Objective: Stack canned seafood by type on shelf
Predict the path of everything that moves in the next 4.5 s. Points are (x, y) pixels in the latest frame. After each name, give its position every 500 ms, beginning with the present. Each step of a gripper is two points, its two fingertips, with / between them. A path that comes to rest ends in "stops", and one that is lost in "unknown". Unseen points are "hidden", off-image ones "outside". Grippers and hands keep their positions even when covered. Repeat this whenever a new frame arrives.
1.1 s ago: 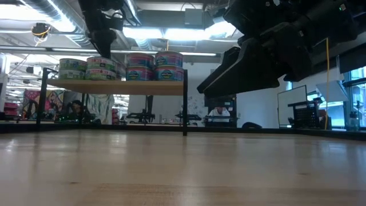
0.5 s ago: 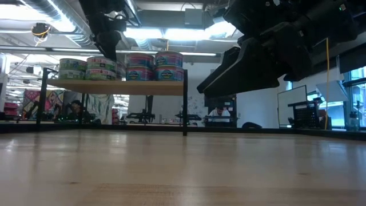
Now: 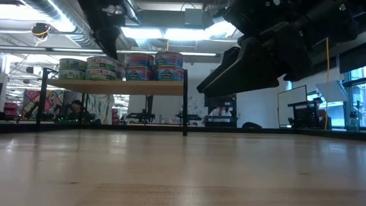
robot's left gripper: (112, 58)/(116, 60) (120, 30)/(121, 25) (109, 18)/(107, 14) (100, 28)/(100, 27) (93, 24)/(93, 23) (88, 43)/(88, 42) (85, 42)/(84, 42) stops
robot's right gripper: (204, 94)/(198, 89) (202, 91)/(197, 88) (212, 34)/(210, 42) (265, 25)/(265, 25) (282, 51)/(282, 51) (288, 59)/(288, 59) stops

